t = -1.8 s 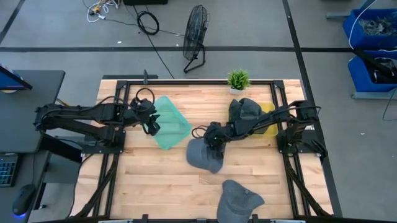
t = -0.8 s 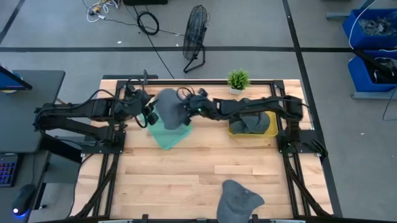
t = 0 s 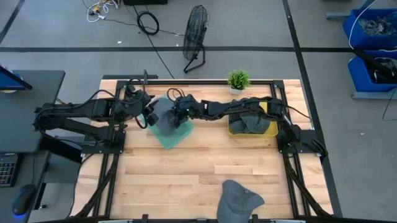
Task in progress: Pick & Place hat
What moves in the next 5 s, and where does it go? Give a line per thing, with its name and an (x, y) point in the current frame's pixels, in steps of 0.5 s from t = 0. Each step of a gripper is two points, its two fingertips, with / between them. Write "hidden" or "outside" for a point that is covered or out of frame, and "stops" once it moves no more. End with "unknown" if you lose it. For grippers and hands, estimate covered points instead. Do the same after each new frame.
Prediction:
robot's right gripper: (170, 111)/(172, 108) (178, 104)/(181, 101) (182, 109)/(182, 109) (176, 117)/(176, 117) (187, 113)/(187, 113) (181, 122)/(181, 122) (207, 127)/(207, 127) (226, 147)/(226, 146) (233, 174)/(230, 168) (232, 190)/(228, 185) (230, 194)/(226, 190)

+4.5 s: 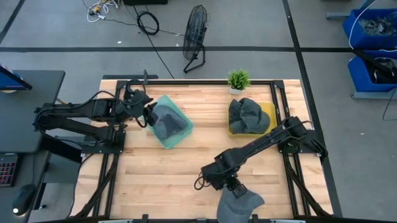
blue-gray baseball cap: (168, 122) (168, 122) (168, 122) (168, 122) (168, 122) (168, 122) (168, 122) (168, 122) (170, 122) (176, 121) (178, 121)
blue-gray baseball cap: (238, 203) (237, 203) (233, 200) (219, 178) (190, 138) (172, 116) (169, 123) (169, 123) (172, 122) (176, 120) (177, 117)
teal plastic basket: (166, 121) (166, 121) (166, 121) (166, 121) (166, 121) (166, 121) (166, 121) (166, 121) (168, 121) (176, 119) (179, 118)
robot's left gripper: (153, 99)/(157, 103) (154, 100)/(157, 103) (154, 100)/(157, 103) (154, 99)/(157, 103) (156, 98)/(159, 102) (157, 94)/(160, 98) (165, 110)/(166, 114) (171, 130)/(171, 136) (168, 126)/(169, 130) (163, 109)/(166, 112) (164, 108)/(166, 112)
robot's right gripper: (232, 190)/(228, 185) (230, 194)/(226, 190) (224, 190)/(224, 189) (217, 161)/(217, 161) (184, 102)/(184, 102) (172, 116)/(172, 116) (171, 114)/(171, 114) (172, 113)/(172, 113) (178, 120)/(178, 120) (172, 122)/(172, 121) (168, 102)/(168, 102)

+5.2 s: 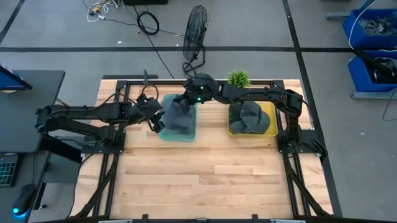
blue-gray baseball cap: (177, 115) (174, 108) (174, 106) (173, 104) (173, 102) (176, 103) (179, 105) (179, 108) (179, 116) stops
robot's left gripper: (163, 108)/(165, 112) (159, 108)/(161, 112) (173, 107)/(175, 112) (173, 109)/(175, 112) (167, 105)/(173, 109) (166, 102)/(173, 105) (170, 102)/(171, 102) (168, 106)/(168, 106) (173, 112)/(173, 113) (173, 112)/(173, 113) (171, 109)/(171, 116)
robot's right gripper: (174, 100)/(174, 100) (173, 96)/(174, 96) (175, 92)/(175, 92) (174, 92)/(174, 92) (175, 91)/(175, 91) (176, 98)/(176, 98) (178, 101)/(178, 101) (186, 114)/(186, 114) (187, 123)/(187, 123) (186, 123)/(186, 123) (188, 122)/(189, 120)

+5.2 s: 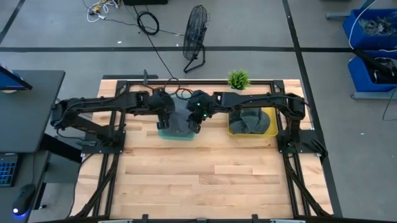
blue-gray baseball cap: (178, 120) (178, 120) (178, 120) (178, 120) (179, 119) (174, 115) (171, 113) (169, 111) (166, 109) (163, 107) (162, 107)
blue-gray baseball cap: (179, 116) (179, 116) (179, 118) (179, 118) (181, 114) (176, 111) (173, 107) (170, 104) (167, 103) (165, 102) (164, 102)
teal plastic basket: (178, 116) (178, 116) (179, 116) (178, 115) (179, 115) (174, 110) (171, 108) (168, 106) (165, 103) (163, 103) (161, 103)
robot's left gripper: (171, 105)/(172, 113) (172, 105)/(173, 112) (169, 116)/(170, 122) (170, 114)/(172, 120) (168, 112)/(170, 118) (168, 110)/(170, 117) (176, 111)/(178, 118) (161, 101)/(164, 107) (166, 108)/(168, 114) (168, 109)/(170, 115) (158, 104)/(161, 110)
robot's right gripper: (187, 122)/(188, 119) (183, 118)/(185, 112) (193, 121)/(193, 119) (185, 127)/(185, 127) (194, 110)/(194, 110) (183, 118)/(183, 118) (181, 112)/(181, 112) (172, 108)/(172, 108) (172, 108)/(172, 108) (168, 106)/(168, 105) (167, 105)/(170, 101)

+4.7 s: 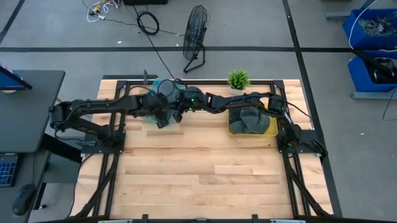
blue-gray baseball cap: (165, 102) (164, 102) (163, 103) (163, 103) (160, 103) stops
robot's left gripper: (164, 106)/(166, 112) (159, 107)/(162, 112) (162, 115)/(164, 120) (162, 97)/(165, 102) (163, 98)/(166, 103) (155, 91)/(159, 96) (134, 96)/(137, 102) (147, 103)/(149, 109) (150, 107)/(153, 112) stops
robot's right gripper: (168, 106)/(169, 104) (169, 103)/(172, 97) (189, 93)/(190, 88) (199, 96)/(200, 92) (211, 89)/(211, 89) (223, 86)/(223, 86) (243, 94)/(243, 94) (245, 111)/(245, 111) (248, 108)/(248, 108) (247, 112)/(247, 112) (247, 112)/(247, 112)

